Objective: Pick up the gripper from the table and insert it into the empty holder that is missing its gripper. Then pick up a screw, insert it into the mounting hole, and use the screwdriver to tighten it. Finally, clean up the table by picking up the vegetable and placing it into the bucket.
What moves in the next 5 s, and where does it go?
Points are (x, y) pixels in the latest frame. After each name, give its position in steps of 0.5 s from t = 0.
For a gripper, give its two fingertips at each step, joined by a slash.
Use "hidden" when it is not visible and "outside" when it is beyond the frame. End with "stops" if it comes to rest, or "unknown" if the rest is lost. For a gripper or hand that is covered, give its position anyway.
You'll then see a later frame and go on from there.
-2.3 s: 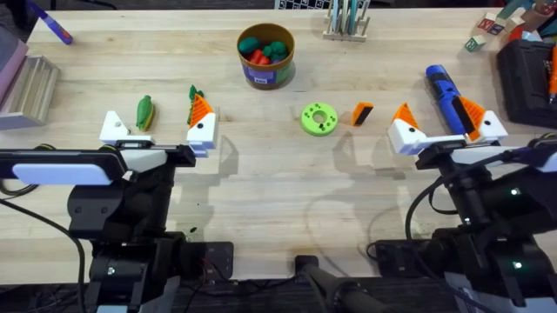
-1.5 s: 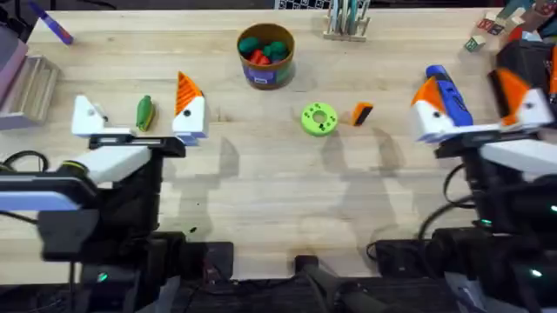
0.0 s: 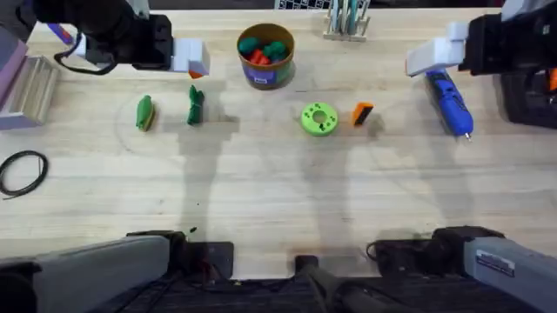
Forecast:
left gripper: (91, 63)/(195, 78) (94, 64)/(191, 80) (132, 87)/(204, 98) (158, 101)/(213, 109) (162, 97)/(208, 105) (161, 89)/(200, 98) (161, 82)/(191, 91) (123, 72)/(187, 81) (85, 62)/(183, 71) (49, 54)/(177, 62) (24, 53)/(159, 57)

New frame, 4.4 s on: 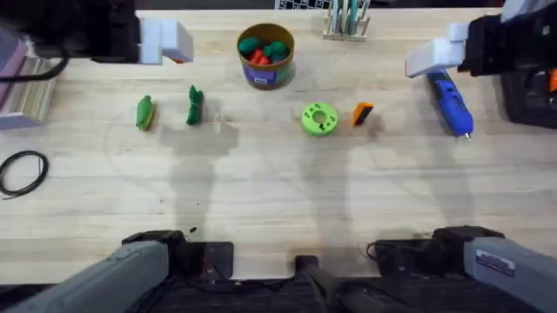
left gripper: (54, 54)/(180, 63) (29, 53)/(162, 58) (17, 50)/(156, 54) (61, 41)/(194, 56) (110, 62)/(214, 67) (114, 71)/(226, 87) (145, 74)/(257, 118) (189, 101)/(270, 143) (219, 119)/(281, 167) (227, 123)/(285, 181) (228, 123)/(285, 182)

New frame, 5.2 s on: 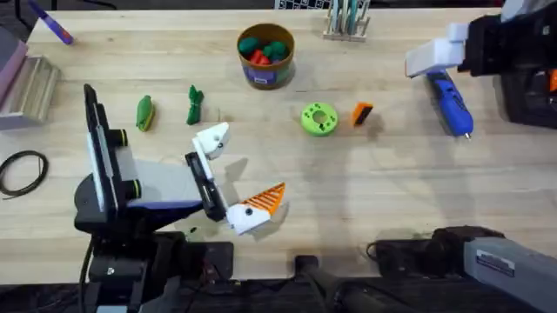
right gripper: (409, 75)/(487, 75) (409, 75)/(487, 75) (409, 75)/(487, 75) (409, 75)/(487, 75) (409, 75)/(487, 75) (408, 80)/(469, 80) (396, 88)/(449, 89) (374, 96)/(427, 99) (355, 99)/(403, 104) (352, 100)/(396, 107) (347, 108)/(387, 113)

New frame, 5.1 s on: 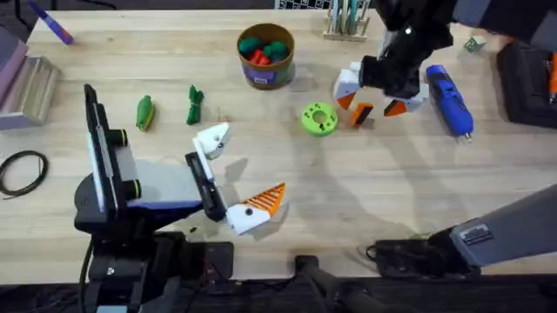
orange gripper finger with black pad: (362, 114) (362, 114) (361, 115) (370, 101) (392, 70) (368, 73) (333, 85) (303, 101) (293, 131) (271, 139) (253, 138)
right gripper: (346, 110)/(385, 115) (354, 112)/(376, 116) (359, 111)/(369, 115) (368, 97)/(377, 101) (390, 67)/(400, 74) (369, 71)/(377, 79) (337, 84)/(343, 93) (309, 99)/(314, 109) (302, 125)/(307, 134) (282, 130)/(287, 139) (265, 128)/(271, 137)

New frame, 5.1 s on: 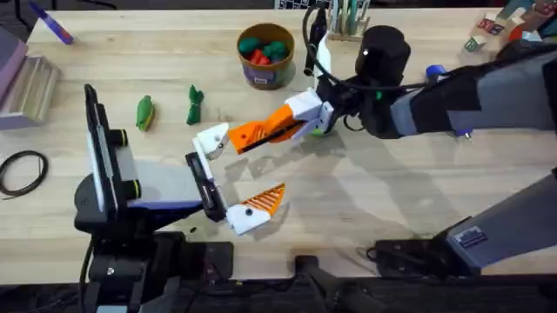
orange gripper finger with black pad: (251, 137) (247, 142) (245, 141) (244, 138) (241, 136) (232, 136) (226, 139) stops
right gripper: (263, 128)/(268, 136) (259, 133)/(264, 142) (257, 131)/(262, 140) (255, 127)/(261, 137) (251, 125)/(257, 134) (240, 127)/(246, 137) (234, 130)/(240, 139) stops

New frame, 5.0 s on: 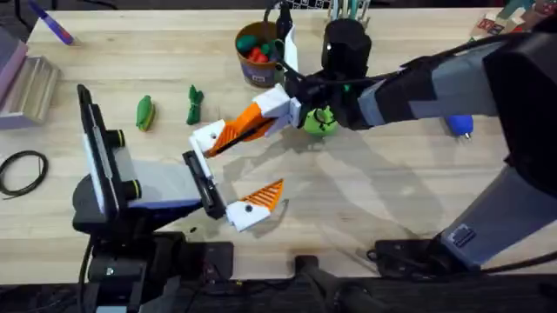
left gripper: (224, 120)/(283, 178) (224, 120)/(284, 178) (224, 120)/(283, 178) (224, 120)/(283, 177) (224, 120)/(283, 177) (224, 120)/(283, 177) (224, 120)/(283, 177) (259, 133)/(284, 181) stops
right gripper: (233, 126)/(239, 136) (233, 126)/(239, 136) (233, 125)/(239, 136) (232, 126)/(238, 136) (232, 126)/(238, 137) (232, 127)/(238, 137) (232, 127)/(238, 137) (228, 119)/(247, 139) (230, 113)/(244, 133) (274, 99)/(298, 115) (329, 83)/(366, 96)

